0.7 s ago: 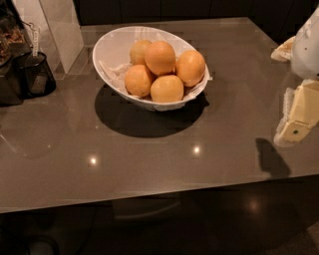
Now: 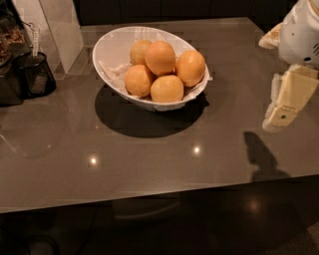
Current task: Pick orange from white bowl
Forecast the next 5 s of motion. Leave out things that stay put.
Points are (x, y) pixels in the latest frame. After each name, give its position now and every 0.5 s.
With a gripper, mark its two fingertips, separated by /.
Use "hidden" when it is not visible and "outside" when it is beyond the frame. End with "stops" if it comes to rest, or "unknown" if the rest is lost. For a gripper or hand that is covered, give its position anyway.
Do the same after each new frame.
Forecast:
robot gripper: (270, 128)/(261, 44) (256, 110)/(246, 31) (242, 92)/(231, 18) (224, 81)/(212, 11) (208, 73)/(197, 7) (194, 68)/(183, 6) (185, 68)/(174, 10) (172, 69)/(162, 16) (169, 73)/(160, 24) (166, 78)/(159, 34) (163, 78)/(158, 39)

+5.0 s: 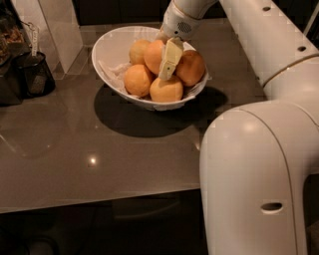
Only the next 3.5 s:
orange: (159, 57) (159, 57) (158, 57) (158, 57) (157, 57) (158, 55) (170, 53) (182, 57)
robot gripper: (163, 78)/(158, 39) (162, 77)/(158, 41) (161, 75)/(159, 43) (161, 74)/(159, 43) (161, 73)/(158, 42) (162, 72)/(159, 40) (172, 73)/(170, 37) (181, 80)/(181, 40)

